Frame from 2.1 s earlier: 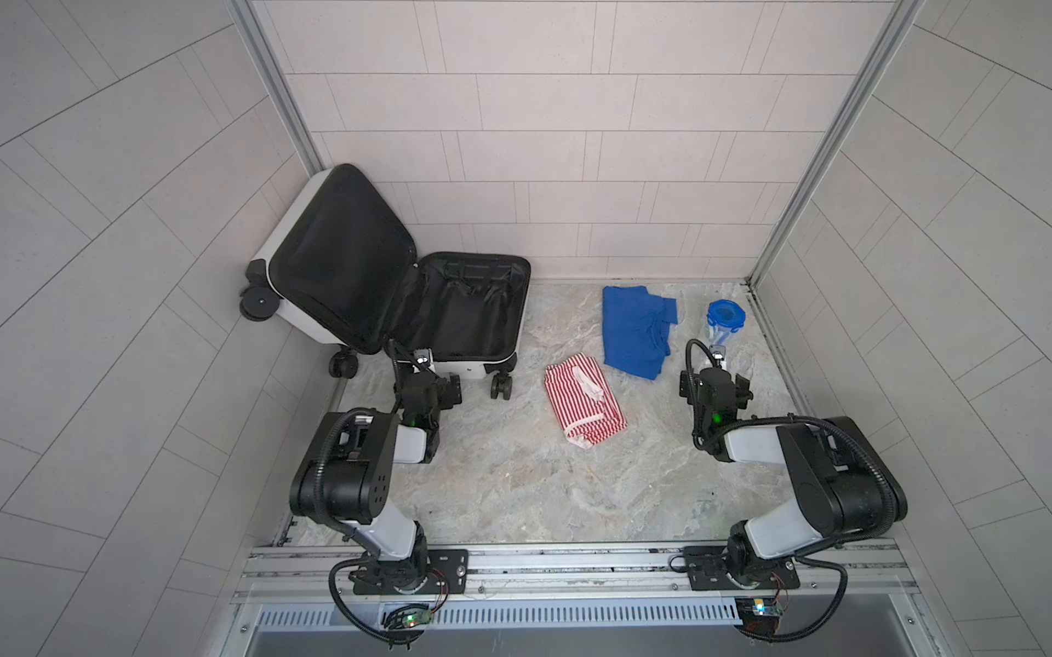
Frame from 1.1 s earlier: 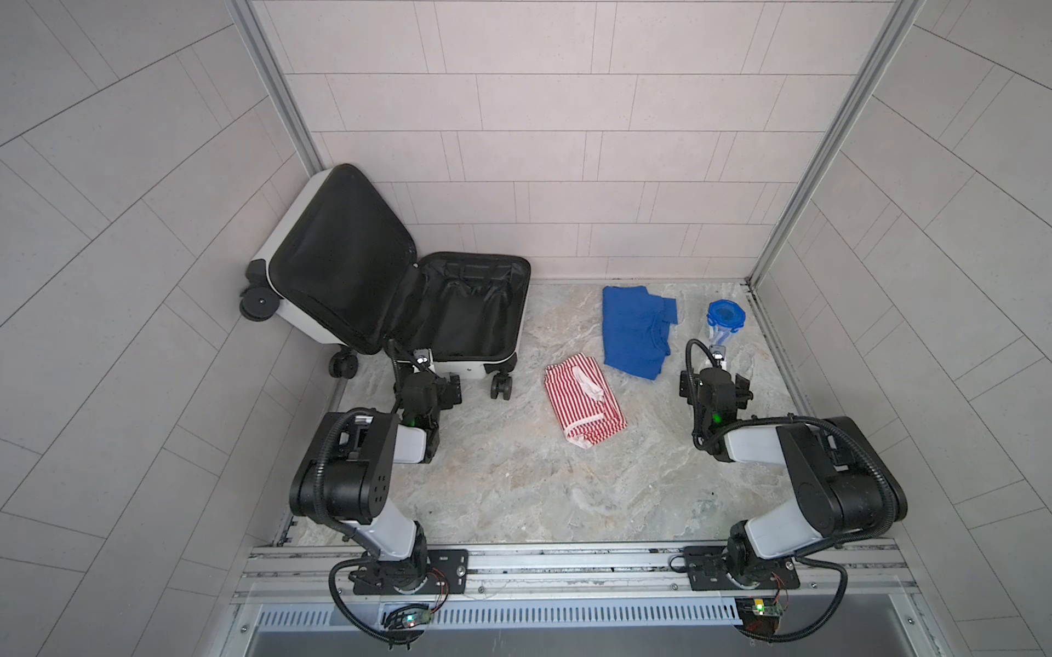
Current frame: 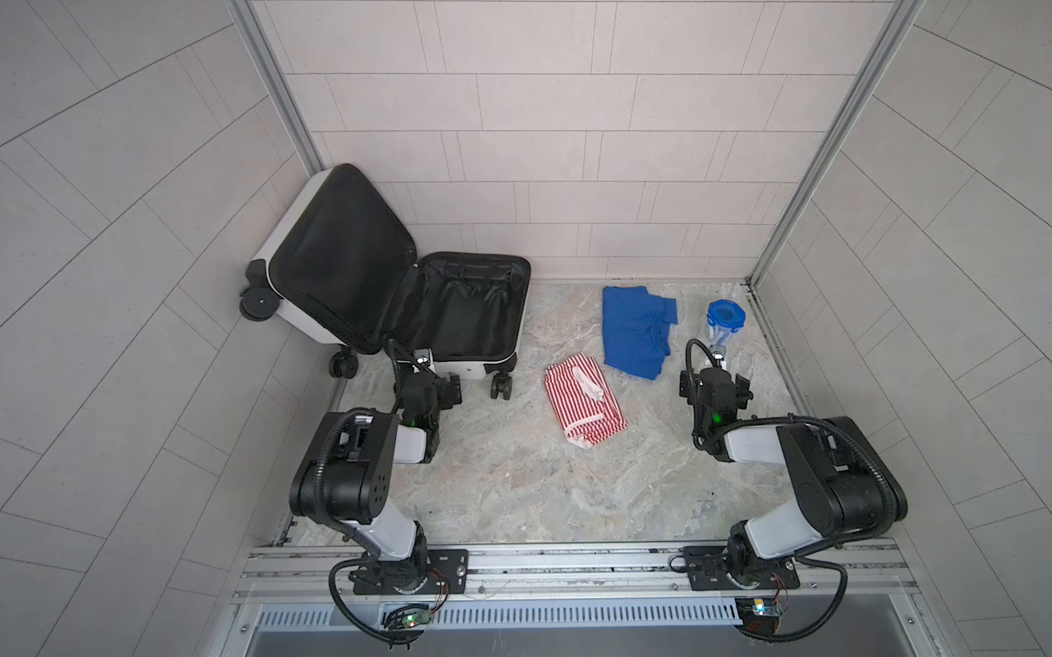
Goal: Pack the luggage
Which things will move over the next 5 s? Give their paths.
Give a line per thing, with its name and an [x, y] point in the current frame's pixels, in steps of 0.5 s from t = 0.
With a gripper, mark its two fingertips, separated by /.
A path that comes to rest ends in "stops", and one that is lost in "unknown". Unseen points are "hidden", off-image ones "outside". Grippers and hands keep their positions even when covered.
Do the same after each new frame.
left gripper: [411, 383]/[455, 383] [408, 379]/[453, 376] [398, 372]/[443, 363] [390, 360]/[429, 342] [448, 363]/[477, 373] [543, 396]/[555, 415] [559, 399]/[570, 413] [561, 396]/[570, 408] [562, 393]/[570, 403] [567, 394]/[570, 399] [568, 380]/[570, 385]
right gripper: [685, 378]/[735, 383] [688, 374]/[737, 380] [693, 363]/[740, 372] [698, 350]/[732, 364] [636, 384]/[645, 365] [602, 396]/[608, 376] [592, 394]/[598, 376] [590, 393]/[596, 379] [589, 393]/[594, 381] [591, 392]/[593, 387] [585, 386]/[586, 381]

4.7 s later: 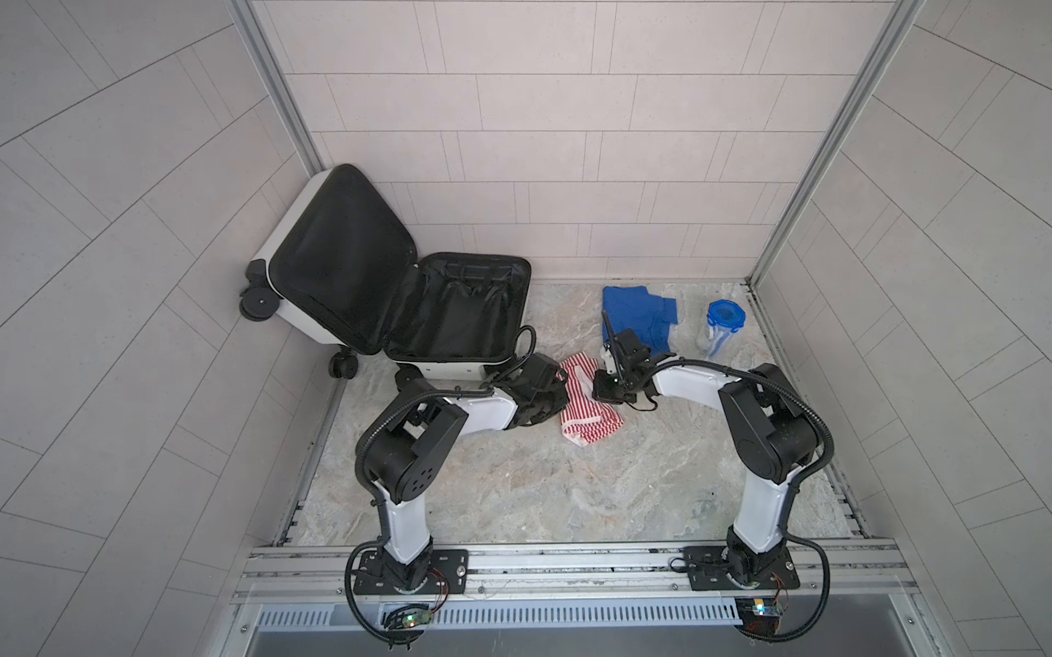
red and white striped garment: [585, 397] [577, 383] [534, 346] [491, 309] [475, 310] [475, 314] [477, 320] stops
left gripper: [567, 393]/[569, 397] [569, 370]/[570, 374] [529, 334]/[531, 339] [490, 299]/[491, 304] [475, 296]/[477, 301] [472, 297]/[473, 302] [468, 303]/[471, 312] [463, 301]/[466, 316] [455, 294]/[459, 314] [457, 299]/[465, 320] [528, 348]/[533, 370]
right gripper: [592, 393]/[593, 388] [579, 379]/[580, 374] [538, 343]/[540, 338] [498, 307]/[500, 302] [483, 309]/[485, 304] [478, 312]/[480, 307] [477, 314]/[481, 306] [487, 307]/[492, 293] [531, 305]/[535, 285] [599, 339]/[602, 317] [603, 350]/[607, 328]

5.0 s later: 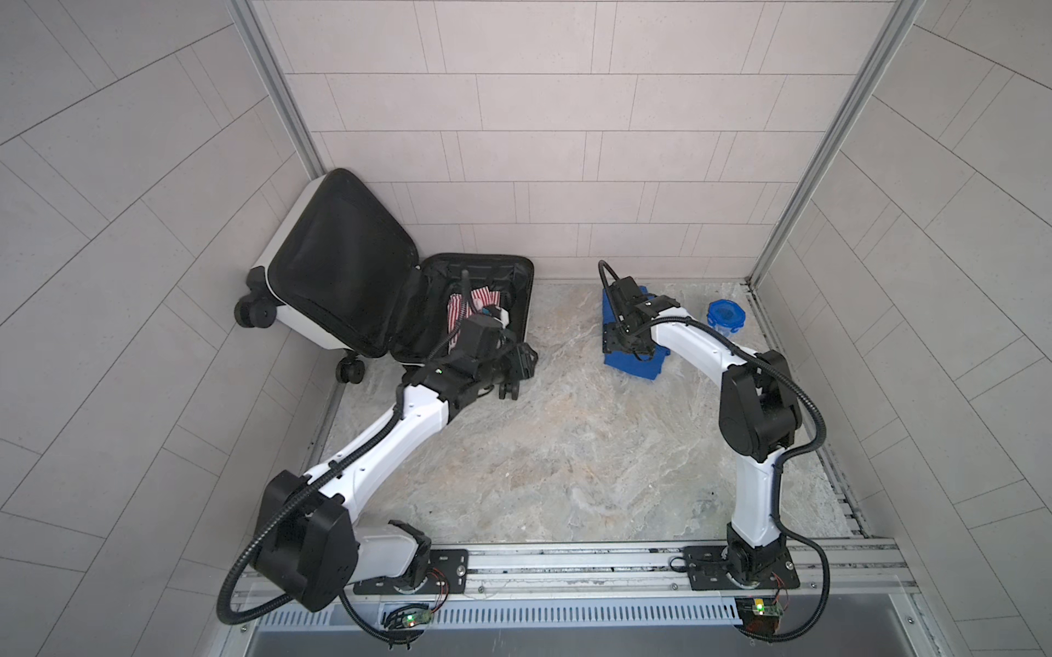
folded blue shirt: [636, 330] [636, 330] [636, 330] [638, 332] [630, 366] [613, 407] [600, 424] stops
left gripper: [528, 348]/[533, 370] [534, 412]/[539, 434] [539, 406]/[544, 427] [541, 404]/[546, 427] [544, 401]/[549, 424] [544, 396]/[549, 417] [542, 394]/[547, 416] [554, 406]/[559, 427] [559, 407]/[565, 427] [564, 409]/[570, 427] [567, 412]/[572, 425]
right gripper: [603, 350]/[607, 328] [598, 358]/[600, 337] [593, 361]/[595, 340] [600, 360]/[600, 351] [602, 393]/[602, 384] [582, 440]/[582, 432] [562, 458]/[562, 437] [610, 432]/[615, 411] [614, 428]/[621, 408] [618, 424]/[628, 406] [612, 417]/[620, 407]

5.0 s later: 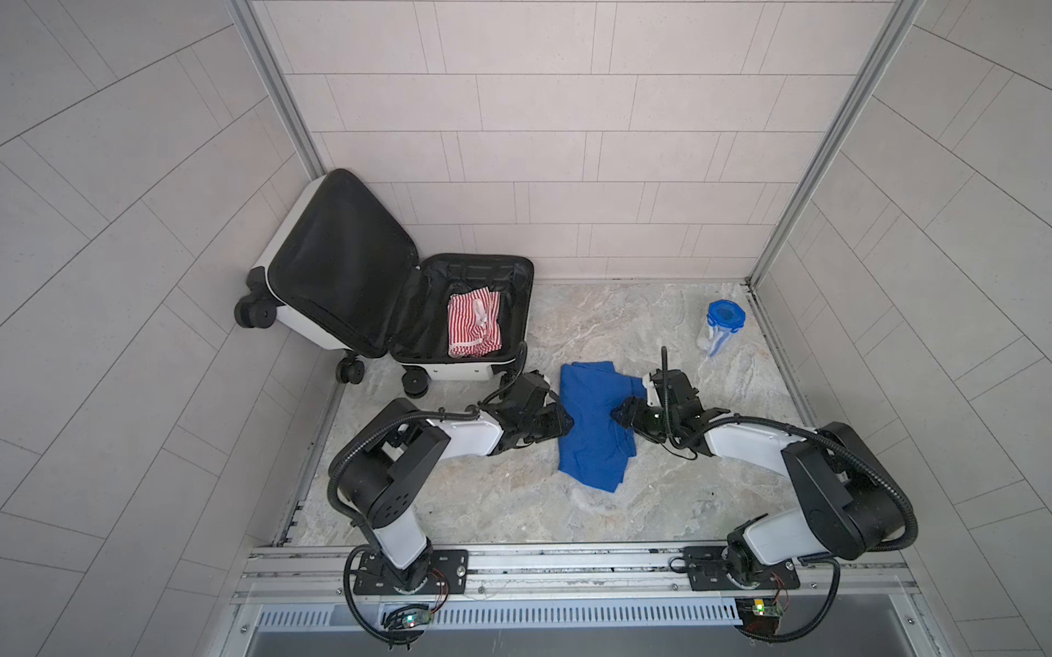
folded blue shirt: [598, 424] [595, 422] [590, 417] [573, 374] [536, 330] [486, 302] [470, 301] [473, 299] [475, 312] stops
left gripper: [567, 412]/[572, 425] [570, 417]/[572, 422] [572, 411]/[574, 416] [553, 372]/[554, 377] [518, 331]/[519, 336] [473, 302]/[474, 307] [455, 296]/[457, 301] [454, 297]/[455, 302] [449, 306]/[454, 320] [442, 301]/[449, 320] [431, 279]/[437, 301]
right gripper: [612, 417]/[620, 407] [608, 417]/[612, 412] [602, 414]/[605, 409] [582, 369]/[585, 364] [544, 323]/[547, 318] [493, 296]/[496, 291] [475, 296]/[478, 291] [482, 296]/[485, 291] [487, 299]/[487, 284] [495, 279]/[500, 261] [519, 279]/[523, 255]

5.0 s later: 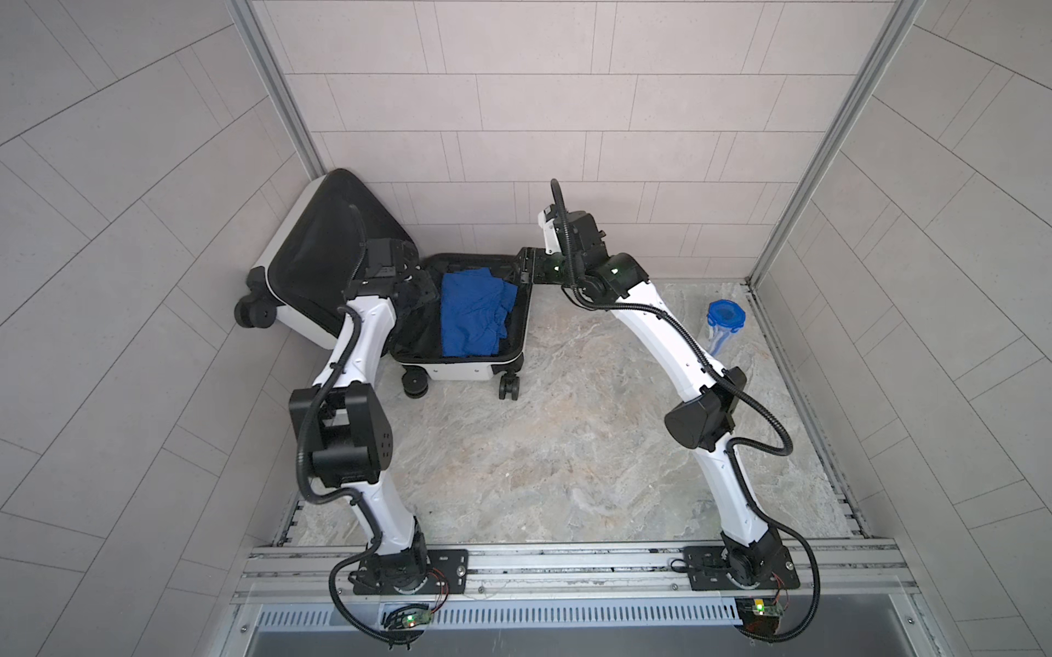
left gripper: [431, 279]/[437, 301] [453, 286]/[460, 307] [489, 300]/[492, 322] [552, 335]/[544, 362] [587, 374]/[576, 402] [592, 393]/[582, 420] stops
right gripper: [519, 279]/[523, 255] [593, 299]/[596, 273] [659, 319]/[664, 292] [697, 337]/[706, 309] [704, 337]/[716, 311] [704, 320]/[727, 309] [701, 310]/[741, 323] [699, 310]/[744, 320] [700, 312]/[746, 320] stops

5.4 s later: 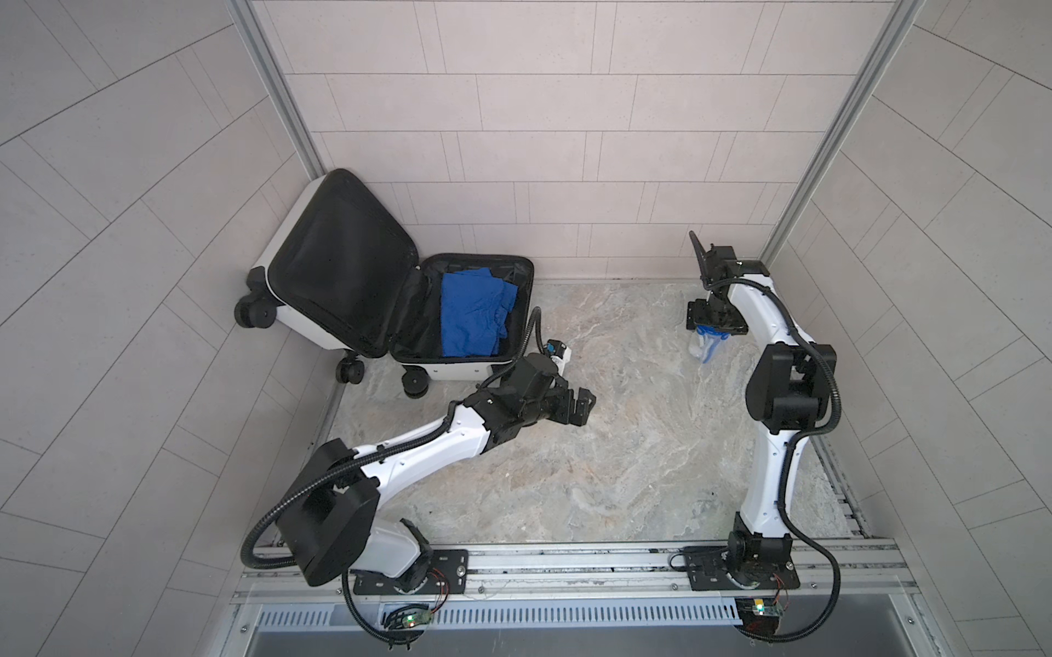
clear container with blue lid: [710, 335] [631, 348] [589, 374] [586, 383] [585, 384] [585, 383] [585, 383] [575, 364] [553, 329] [516, 296] [500, 309]
left gripper: [593, 396]/[584, 424] [557, 379]/[552, 407] [538, 372]/[535, 401] [536, 374]/[532, 404] [534, 374]/[531, 404] [532, 374]/[529, 403] [525, 370]/[524, 399] [493, 345]/[500, 367] [458, 313]/[474, 328] [461, 315]/[477, 331] [465, 325]/[477, 343]
right gripper: [690, 325]/[735, 330] [613, 350]/[653, 340] [573, 380]/[608, 360] [570, 390]/[605, 370] [568, 391]/[603, 371] [569, 389]/[604, 370] [570, 389]/[605, 370] [567, 372]/[587, 349] [554, 342]/[554, 314] [515, 313]/[512, 286] [496, 327]/[490, 301]

